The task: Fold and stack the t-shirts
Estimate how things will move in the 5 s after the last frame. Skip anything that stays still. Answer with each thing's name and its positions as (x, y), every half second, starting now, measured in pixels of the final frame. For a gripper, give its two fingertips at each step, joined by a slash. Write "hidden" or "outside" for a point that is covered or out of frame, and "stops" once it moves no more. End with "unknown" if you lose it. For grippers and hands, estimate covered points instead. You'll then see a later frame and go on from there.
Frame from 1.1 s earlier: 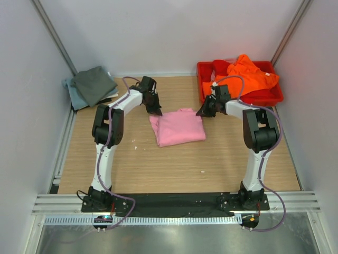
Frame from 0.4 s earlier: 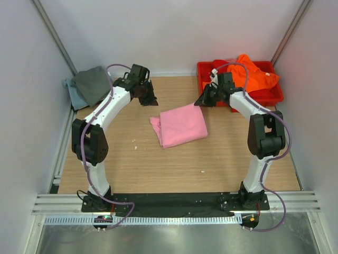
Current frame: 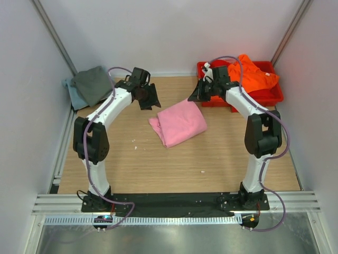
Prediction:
robot's left gripper: (153, 109)/(160, 106) (158, 115)/(163, 113) (157, 115)/(164, 112) (160, 115)/(162, 114) (161, 115)/(162, 115) (159, 108)/(159, 108) (142, 121)/(151, 119) (133, 121)/(151, 116) (150, 134)/(162, 127) (152, 128)/(161, 121) (159, 125)/(159, 125)
robot's right gripper: (189, 100)/(190, 100) (189, 103)/(190, 103) (189, 104)/(190, 104) (189, 104)/(190, 104) (189, 105)/(189, 105) (188, 104)/(188, 104) (178, 104)/(184, 107) (185, 98)/(198, 101) (180, 136)/(195, 136) (186, 145)/(200, 145) (187, 151)/(200, 151)

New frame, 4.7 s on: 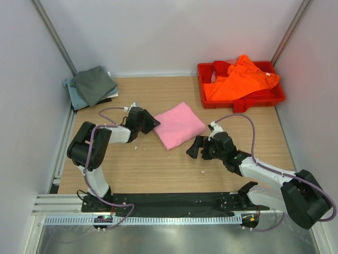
pink t-shirt: (179, 125) (176, 123) (156, 109) (134, 88) (112, 72) (101, 65) (98, 69) (95, 77) (95, 82) (93, 84) (92, 85)
robot's left gripper: (155, 127)/(159, 123) (157, 120)/(158, 120) (143, 94)/(143, 94) (125, 66)/(125, 66) (102, 53)/(103, 53) (91, 48)/(91, 47) (85, 54)/(85, 54) (77, 65)/(77, 65) (72, 72)/(74, 71) (70, 88)/(75, 85) (63, 91)/(77, 80)

